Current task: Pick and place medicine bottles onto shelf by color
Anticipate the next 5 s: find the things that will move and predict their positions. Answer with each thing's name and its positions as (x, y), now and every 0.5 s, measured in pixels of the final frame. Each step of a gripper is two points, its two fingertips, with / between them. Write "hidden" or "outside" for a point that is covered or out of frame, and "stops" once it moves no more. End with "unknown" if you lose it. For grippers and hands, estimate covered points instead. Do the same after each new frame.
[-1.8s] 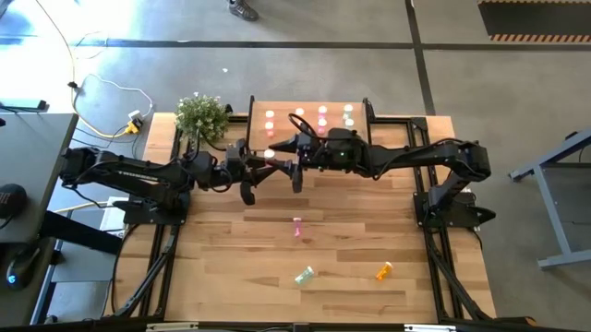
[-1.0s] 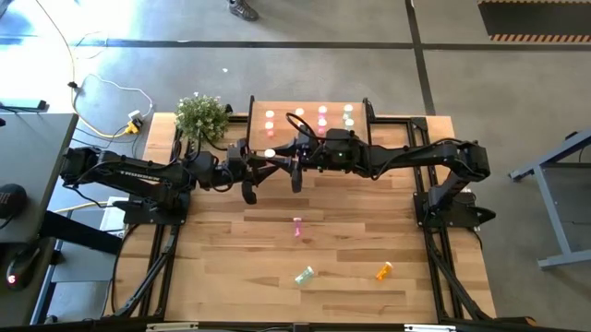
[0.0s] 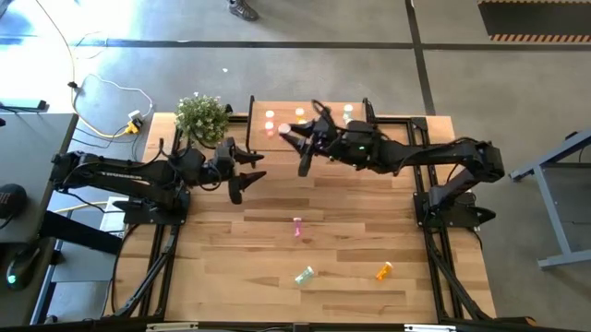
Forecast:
red medicine bottle: (284, 133) (302, 123) (283, 141) (275, 144) (271, 139) stops
robot's left gripper: (265, 158)/(267, 172) (248, 148)/(253, 162) (243, 140)/(249, 154) stops
robot's right gripper: (280, 132)/(283, 127) (299, 121)/(302, 116) (280, 142)/(283, 137) (271, 143)/(274, 138) (267, 139)/(270, 135) (266, 142)/(269, 138) (268, 139)/(271, 135) (267, 139)/(270, 135) (267, 140)/(272, 133) (262, 138)/(268, 131) (258, 130)/(264, 122)

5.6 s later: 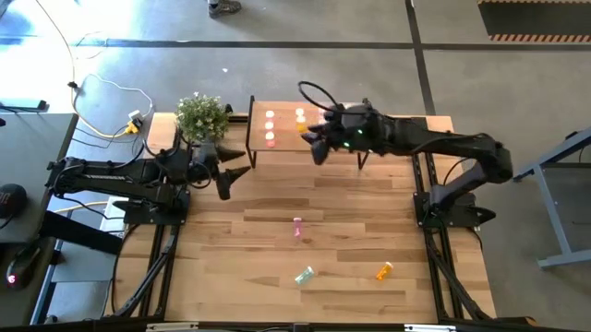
pink medicine bottle: (297, 227) (297, 227) (297, 227) (297, 227) (297, 227) (297, 228) (297, 229) hidden hidden hidden (370, 144)
robot's left gripper: (247, 154)/(251, 167) (241, 168)/(247, 179) (240, 169)/(246, 179) (241, 172)/(246, 182) (242, 175)/(246, 185) (242, 175)/(246, 186) (242, 176)/(246, 187) (242, 176)/(246, 188) (244, 179)/(247, 191) (245, 176)/(247, 189) (244, 173)/(247, 185)
robot's right gripper: (301, 134)/(307, 127) (308, 184)/(315, 181) (302, 216)/(309, 212) (293, 221)/(301, 219) (293, 222)/(301, 221) (292, 222)/(300, 221) (294, 224)/(300, 224) (292, 222)/(298, 221) (295, 172)/(300, 170) (351, 122)/(357, 120) (371, 135)/(377, 134)

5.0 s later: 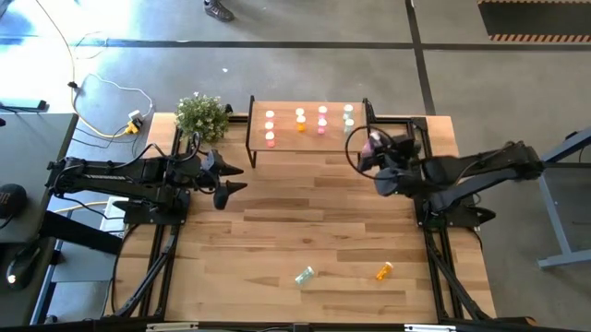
pink medicine bottle: (370, 144) (345, 155) (323, 148) (321, 140) stops
robot's left gripper: (244, 173)/(247, 185) (243, 168)/(247, 181) (241, 162)/(246, 175) (240, 160)/(246, 173) (240, 159)/(246, 172) (240, 159)/(246, 172) (240, 159)/(246, 172) (243, 167)/(247, 179) stops
robot's right gripper: (371, 135)/(377, 134) (345, 150)/(350, 147) (321, 145)/(326, 141) (317, 136)/(322, 133) (317, 135)/(321, 131) (318, 135)/(325, 130) (318, 131)/(325, 125) (325, 158)/(330, 153) (331, 219)/(331, 218) (350, 262)/(352, 262) (364, 263)/(372, 264)

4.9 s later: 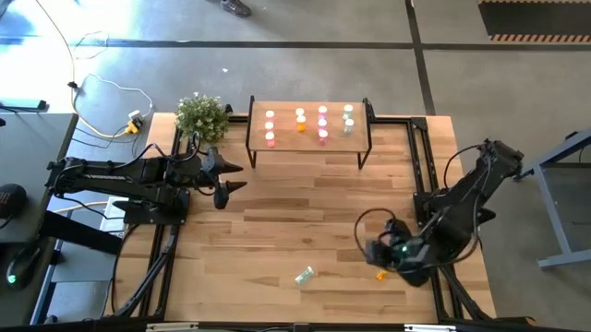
orange medicine bottle: (384, 270) (384, 270) (384, 270) hidden hidden hidden hidden hidden hidden hidden (278, 218)
robot's left gripper: (244, 170)/(247, 183) (244, 170)/(247, 184) (244, 171)/(247, 184) (245, 175)/(247, 188) (245, 175)/(247, 187) (244, 175)/(247, 187) (244, 175)/(247, 187) (245, 175)/(247, 187) (245, 174)/(247, 188) (246, 177)/(246, 193) (249, 191)/(244, 208)
robot's right gripper: (367, 259)/(374, 261) (376, 286)/(384, 284) (385, 288)/(391, 281) (387, 284)/(385, 275) (385, 280)/(381, 272) (381, 278)/(377, 270) (379, 277)/(376, 272) (353, 270)/(354, 265) (321, 244)/(324, 240) (291, 227)/(295, 227) (275, 209)/(278, 211)

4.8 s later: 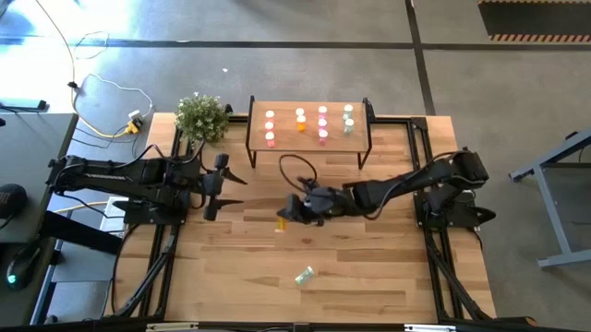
orange medicine bottle: (281, 221) (274, 213) (268, 204) (268, 204) (269, 205) (268, 205) (265, 199) (257, 184) (249, 170) (262, 167) (290, 158)
robot's left gripper: (247, 185)/(244, 202) (249, 196)/(244, 213) (260, 200)/(257, 215) (270, 201)/(268, 216) (274, 206)/(272, 215) (273, 206)/(273, 213) (273, 198)/(273, 206) (267, 181)/(268, 190) (255, 163)/(257, 171) (268, 160)/(272, 166) (293, 151)/(299, 156)
robot's right gripper: (278, 215)/(282, 216) (269, 199)/(271, 202) (267, 194)/(269, 198) (267, 193)/(269, 198) (267, 194)/(269, 198) (267, 194)/(269, 199) (266, 188)/(270, 195) (268, 170)/(272, 175) (281, 136)/(286, 136) (333, 80)/(338, 78) (360, 78)/(366, 73)

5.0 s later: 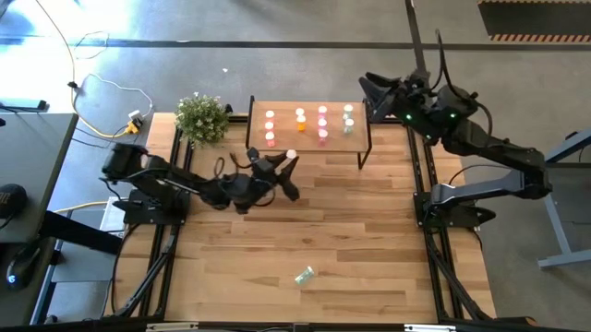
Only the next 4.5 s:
orange medicine bottle: (290, 158) (296, 148) (299, 142) (298, 138) stops
robot's left gripper: (293, 151)/(299, 156) (299, 144)/(305, 147) (298, 135)/(305, 137) (297, 132)/(303, 134) (298, 133)/(304, 135) (300, 133)/(306, 135) (298, 133)/(307, 137) (296, 132)/(309, 137) (296, 129)/(309, 134) (298, 127)/(311, 132)
robot's right gripper: (360, 78)/(366, 73) (361, 82)/(367, 76) (359, 86)/(365, 80) (358, 87)/(365, 80) (358, 87)/(366, 80) (358, 87)/(366, 80) (356, 91)/(362, 84) stops

